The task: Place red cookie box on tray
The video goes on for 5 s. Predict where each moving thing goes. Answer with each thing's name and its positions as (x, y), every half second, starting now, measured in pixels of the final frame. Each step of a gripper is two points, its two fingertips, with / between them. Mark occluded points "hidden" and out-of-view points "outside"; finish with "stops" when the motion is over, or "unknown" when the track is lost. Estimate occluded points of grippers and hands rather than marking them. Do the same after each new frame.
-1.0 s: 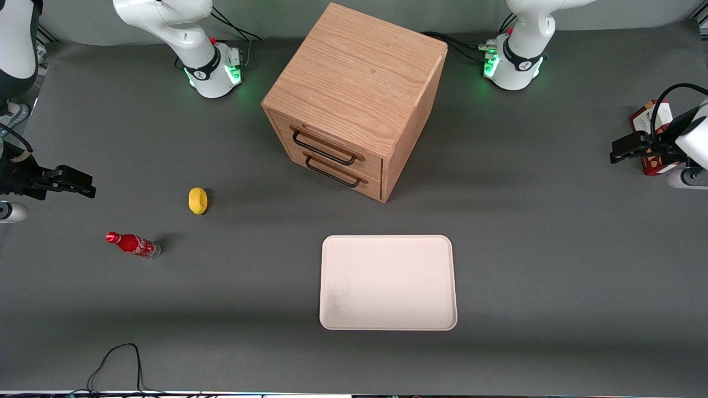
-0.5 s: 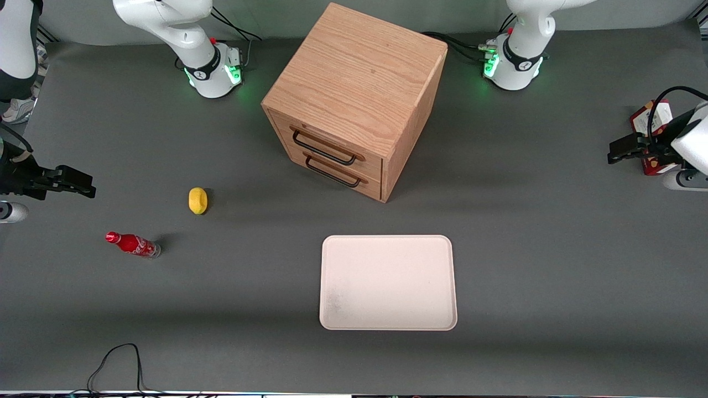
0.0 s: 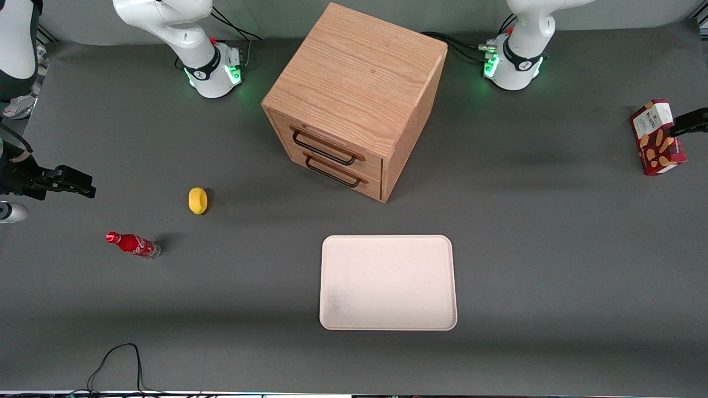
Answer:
red cookie box: (658, 137) (658, 137) (658, 137) (656, 140) (652, 147) (653, 179) (612, 221) (518, 251) (470, 268) (449, 273) (442, 273)
gripper: (673, 133)/outside (690, 126)/outside (674, 126)/outside (656, 132)/(684, 131) (654, 131)/(656, 131) (661, 172)/(662, 172) (613, 212)/(614, 212) (514, 245)/(516, 245) (470, 261)/(471, 261) (445, 266)/(446, 266) (434, 270)/(453, 270)

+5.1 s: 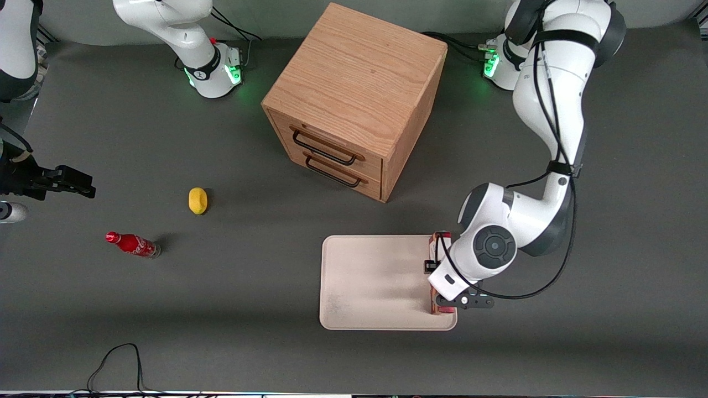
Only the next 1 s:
gripper: (433, 271)/(457, 272) (508, 250)/(548, 247) (618, 173)/(662, 172)

